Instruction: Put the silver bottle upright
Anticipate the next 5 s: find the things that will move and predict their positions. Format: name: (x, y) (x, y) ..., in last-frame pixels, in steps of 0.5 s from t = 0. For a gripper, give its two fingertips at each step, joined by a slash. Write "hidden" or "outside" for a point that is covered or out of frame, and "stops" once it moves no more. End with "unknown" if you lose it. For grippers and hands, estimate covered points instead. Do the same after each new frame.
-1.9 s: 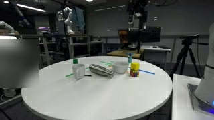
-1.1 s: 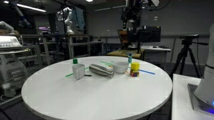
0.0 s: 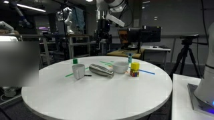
gripper: (108, 50)/(99, 50) (99, 56)/(91, 58) (98, 57)/(89, 59) (95, 57)/(86, 58) (95, 57)/(86, 59) (96, 58)/(88, 60) (101, 60)/(92, 62) (106, 63)/(98, 66) (110, 68)/(102, 70) (113, 70)/(105, 73) (114, 71)/(106, 73)

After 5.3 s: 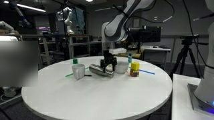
silver bottle: (101, 71) (101, 71) (101, 71) (101, 71) (101, 70) (100, 70) (99, 70) (97, 69) (97, 68) (96, 66) (95, 63)
gripper: (113, 71)/(105, 74) (115, 72)/(107, 75) (115, 72)/(107, 75) (114, 72)/(106, 75) (112, 74)/(108, 76) (112, 74)/(108, 76) (110, 74)/(106, 75) (109, 72)/(105, 74) (107, 68)/(104, 70) (106, 62)/(102, 64) (104, 60)/(100, 61)

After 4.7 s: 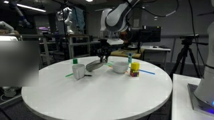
silver bottle: (96, 65) (95, 63) (93, 60) (92, 57) (96, 55) (100, 55) (103, 57) (106, 58) (107, 59) (109, 62) (112, 64)
gripper: (106, 62)/(102, 63) (104, 59)/(100, 60) (102, 56)/(98, 57) (100, 52)/(96, 53) (104, 50)/(99, 50) (108, 48)/(104, 49) (111, 49)/(107, 50) (113, 48)/(109, 49) (114, 47)/(110, 48) (116, 48)/(112, 49) (119, 49)/(115, 50)

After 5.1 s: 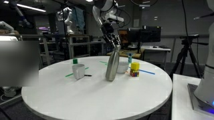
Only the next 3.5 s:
silver bottle: (113, 64) (117, 66) (119, 66) stops
gripper: (120, 49)/(115, 49) (123, 49)/(118, 49) (124, 50)/(119, 50) (124, 51)/(120, 51) (124, 51)/(120, 51) (126, 48)/(117, 49) (123, 46)/(114, 46) (119, 37)/(109, 36)

